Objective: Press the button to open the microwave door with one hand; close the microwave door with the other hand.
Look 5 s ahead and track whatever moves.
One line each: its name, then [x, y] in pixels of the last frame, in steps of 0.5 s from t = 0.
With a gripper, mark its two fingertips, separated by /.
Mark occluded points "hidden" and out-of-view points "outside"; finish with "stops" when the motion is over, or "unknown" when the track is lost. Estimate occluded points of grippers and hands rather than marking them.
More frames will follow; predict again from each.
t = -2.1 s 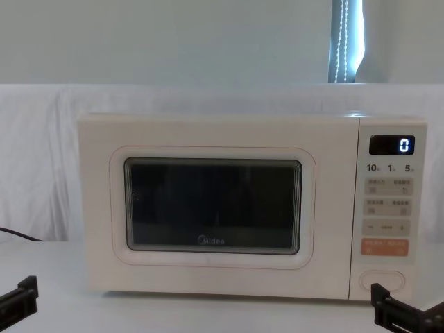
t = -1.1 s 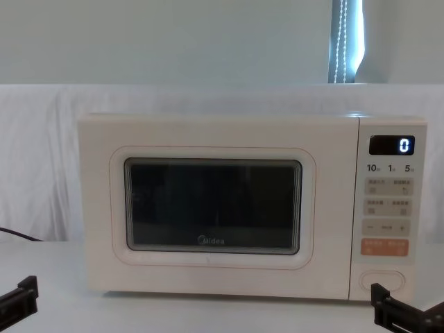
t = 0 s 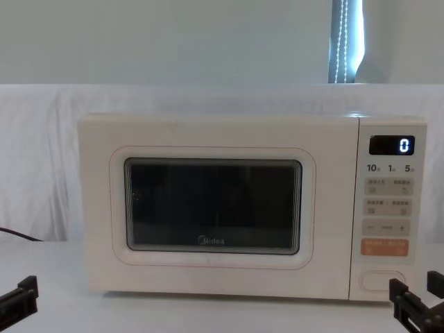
right gripper: [393, 289]/[432, 281] [410, 288]/[423, 285] [415, 288]/[423, 286] [411, 280]/[419, 278] [406, 273]/[414, 271] [397, 277]/[404, 275] [388, 282]/[395, 280] [380, 285]/[387, 284] [381, 286]/[388, 284] [378, 282]/[384, 281] [378, 283]/[385, 282]

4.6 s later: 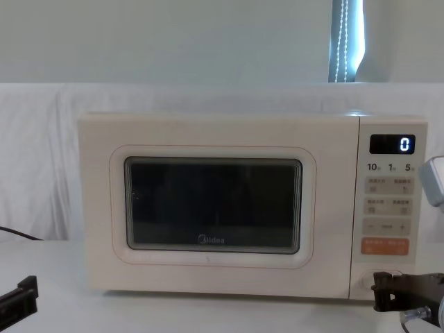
microwave door: [218, 206] [218, 206] [218, 206] [218, 206] [218, 206] [218, 207] [211, 215] [172, 228] [119, 228] [106, 228] [106, 228]
right gripper: [377, 282]/[384, 280] [378, 283]/[385, 282] [379, 285]/[386, 283] [379, 285]/[386, 284] [377, 284]/[384, 282] [375, 282]/[382, 280] [374, 280]/[381, 278] [377, 280]/[384, 278] [383, 280]/[390, 279] [386, 281]/[393, 280] outside

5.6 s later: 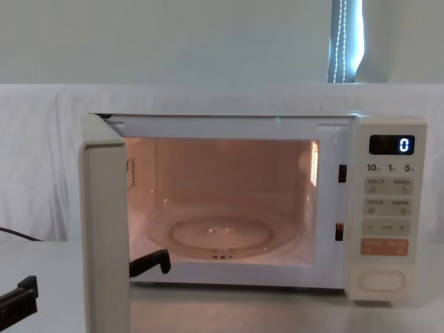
left gripper: [33, 286]/[0, 286] [33, 286]/[0, 286] [33, 286]/[0, 286] [33, 286]/[0, 286] [33, 286]/[0, 286] [33, 286]/[0, 286] [33, 286]/[0, 286] [33, 286]/[0, 286] [33, 286]/[0, 286] [21, 285]/[0, 285] outside

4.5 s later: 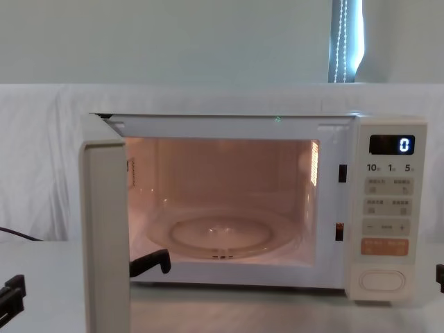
microwave door: [106, 228] [106, 228] [106, 228] [106, 228] [106, 228] [117, 228] [164, 229] [197, 227] [215, 224] [221, 219] [222, 214]
left gripper: [21, 285]/[0, 285] outside outside outside [20, 178]/[15, 177] [86, 173]/[82, 172] [138, 163]/[134, 161] [181, 156]/[176, 154] [213, 150]/[209, 148] [231, 148]/[227, 146] [240, 147]/[235, 145]

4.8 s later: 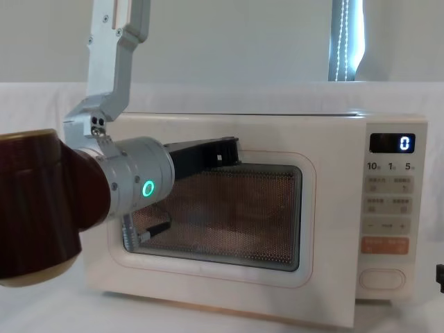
microwave door: [222, 216] [221, 211] [219, 208] stops
left gripper: [237, 148]/[232, 146] [242, 147]/[238, 145] [241, 144]/[237, 143] [241, 144]/[237, 143] [240, 146]/[235, 144] [230, 138]/[226, 136] [199, 128]/[184, 127] [163, 147]/[119, 145] [122, 179]/[55, 176] [82, 224]/[12, 222] [68, 245]/[0, 241]

